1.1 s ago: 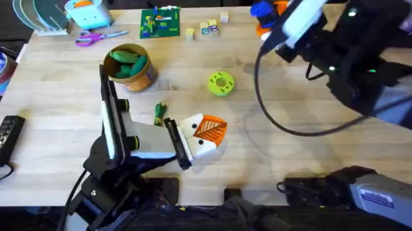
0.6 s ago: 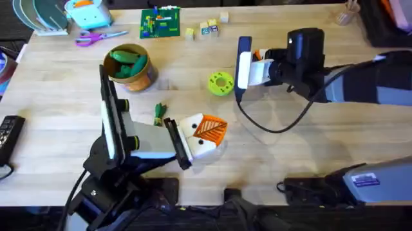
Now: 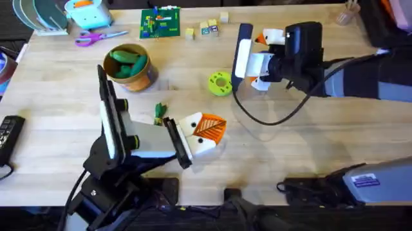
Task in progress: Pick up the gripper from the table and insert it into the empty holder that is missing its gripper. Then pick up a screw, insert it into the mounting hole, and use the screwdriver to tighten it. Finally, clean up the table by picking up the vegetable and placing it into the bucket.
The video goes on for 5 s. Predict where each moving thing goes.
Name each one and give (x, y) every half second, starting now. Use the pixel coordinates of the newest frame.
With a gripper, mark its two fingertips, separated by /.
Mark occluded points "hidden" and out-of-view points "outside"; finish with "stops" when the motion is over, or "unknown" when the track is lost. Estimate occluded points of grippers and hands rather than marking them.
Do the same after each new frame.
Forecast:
green toy vegetable bundle: (159, 118) (159, 118) (159, 118) (159, 118) (159, 118) (159, 118) (160, 118) (161, 112) (158, 80) (136, 57) (119, 49)
left gripper: (227, 123)/(226, 120) (211, 115)/(209, 112) (195, 107)/(193, 105) (179, 99)/(176, 98) (169, 105)/(149, 103) (176, 116)/(140, 114) (171, 118)/(149, 117) (166, 114)/(157, 113) (163, 81)/(154, 80) (141, 59)/(132, 57) (124, 52)/(115, 50)
right gripper: (243, 80)/(254, 40) (240, 71)/(260, 36) (238, 62)/(266, 31) (236, 53)/(272, 26) stops

